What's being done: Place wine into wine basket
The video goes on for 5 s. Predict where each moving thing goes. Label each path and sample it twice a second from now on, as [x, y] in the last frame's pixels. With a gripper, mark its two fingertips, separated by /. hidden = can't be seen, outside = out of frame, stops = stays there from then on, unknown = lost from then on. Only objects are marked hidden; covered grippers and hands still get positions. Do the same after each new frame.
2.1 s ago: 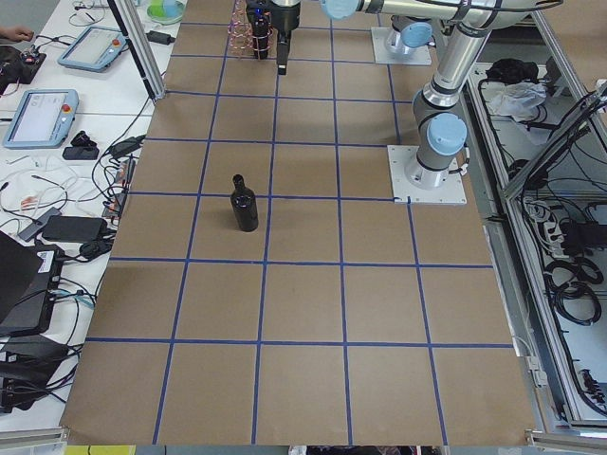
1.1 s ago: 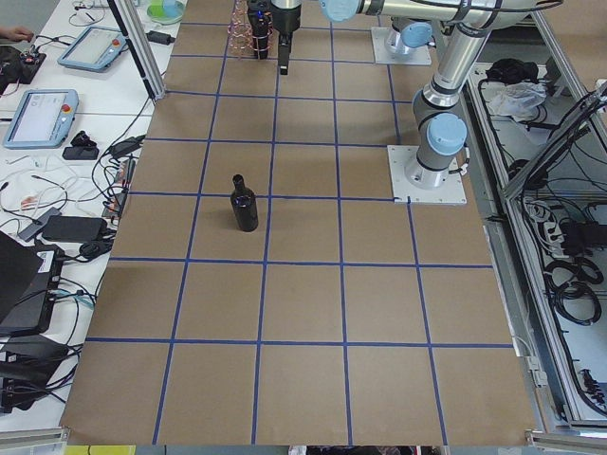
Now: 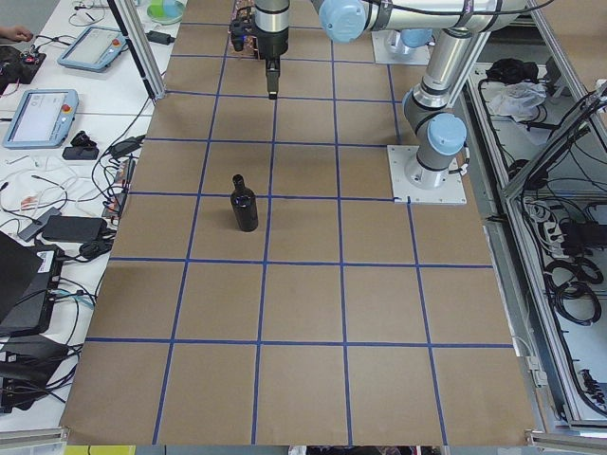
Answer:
dark wine bottle: [244, 206] [244, 206] [244, 206] [244, 206] [244, 206] [244, 206] [244, 206] [244, 206] [243, 200] [241, 184] [244, 159]
robot's left gripper: [273, 101]/[273, 80] [263, 136]/[261, 111] [239, 161]/[238, 135] [235, 185]/[235, 159] [238, 195]/[238, 169] [241, 197]/[240, 172] [242, 196]/[242, 177] [240, 196]/[240, 178] [240, 194]/[241, 181] [239, 187]/[241, 178] [238, 138]/[239, 130]

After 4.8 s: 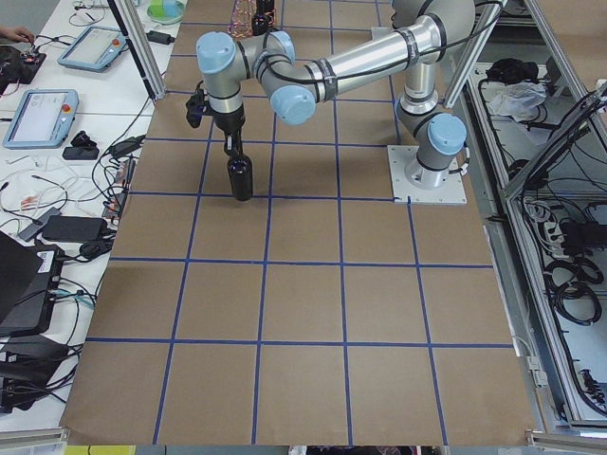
dark wine bottle: [239, 173] [253, 131] [268, 99] [284, 96] [301, 93] [307, 94] [313, 94] stops
robot's left gripper: [237, 158]/[238, 149] [248, 106]/[249, 98] [269, 78]/[269, 71] [289, 75]/[289, 68] [302, 78]/[302, 72] [309, 78]/[309, 72] [314, 78]/[314, 72] [315, 78]/[315, 72] [314, 79]/[314, 73] [315, 80]/[315, 73] [314, 80]/[315, 66]

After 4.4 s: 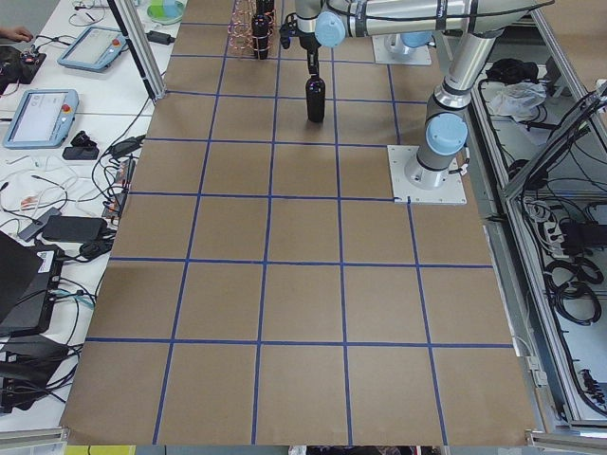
robot's left gripper: [315, 79]/[315, 73] [315, 81]/[315, 69] [307, 61]/[307, 44] [284, 60]/[284, 41] [272, 80]/[271, 61] [272, 86]/[273, 67] [270, 98]/[271, 78] stops
robot's right gripper: outside outside outside outside outside outside [290, 20]/[294, 7] [306, 54]/[311, 40] [312, 78]/[317, 62] [315, 79]/[318, 65] [318, 76]/[320, 70]

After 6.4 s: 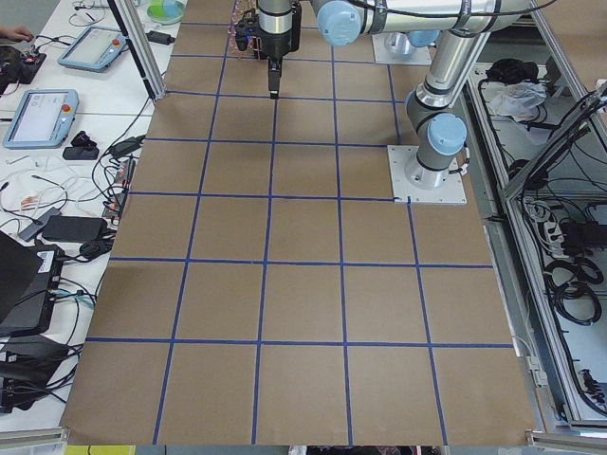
dark wine bottle: [292, 25] [270, 10] [265, 8] [263, 8] [263, 13] [263, 17] [263, 20] stops
robot's left gripper: [275, 98]/[277, 78] [280, 78]/[280, 59] [288, 68]/[288, 50] [289, 69]/[289, 51] [290, 71]/[290, 53] stops

